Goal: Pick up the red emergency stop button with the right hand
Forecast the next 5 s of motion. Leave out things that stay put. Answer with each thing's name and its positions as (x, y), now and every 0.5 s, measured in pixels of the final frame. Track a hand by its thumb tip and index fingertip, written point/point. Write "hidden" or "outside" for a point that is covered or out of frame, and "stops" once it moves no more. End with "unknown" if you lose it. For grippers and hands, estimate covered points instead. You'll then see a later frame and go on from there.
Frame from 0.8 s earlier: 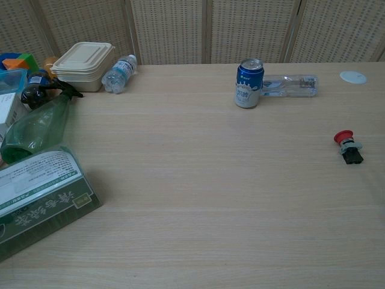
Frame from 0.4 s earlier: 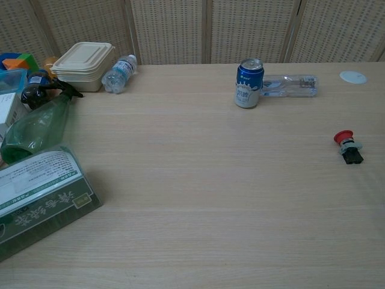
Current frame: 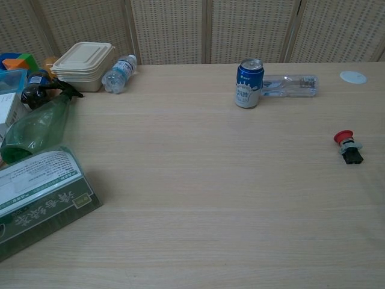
red emergency stop button: (349, 147) (349, 147) (349, 147) (349, 147) (349, 147) (342, 145) (327, 139) (321, 135) (324, 135) (336, 134) (344, 134)
right robot hand: outside (376, 147)/(373, 125) (357, 148)/(357, 127) (348, 148)/(350, 126) (357, 150)/(356, 127) (349, 151)/(348, 130) (326, 140)/(329, 119) (303, 132)/(309, 111) (300, 129)/(307, 110) (318, 122)/(327, 105) (341, 138)/(329, 105)

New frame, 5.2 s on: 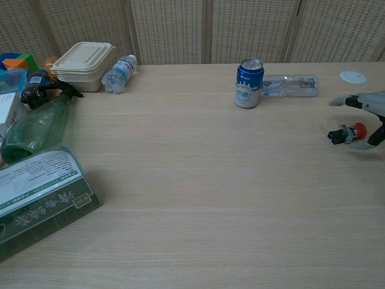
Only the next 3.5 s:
red emergency stop button: (348, 134) (348, 134) (348, 134) (350, 136) (351, 134) (343, 116) (341, 74) (346, 39)
right robot hand: (350, 145)/(330, 104) (354, 145)/(331, 113) (354, 148)/(339, 128) (351, 146)/(341, 130) (349, 143)/(343, 128) (344, 126)/(336, 110) (341, 86)/(334, 68) (345, 52)/(339, 33)

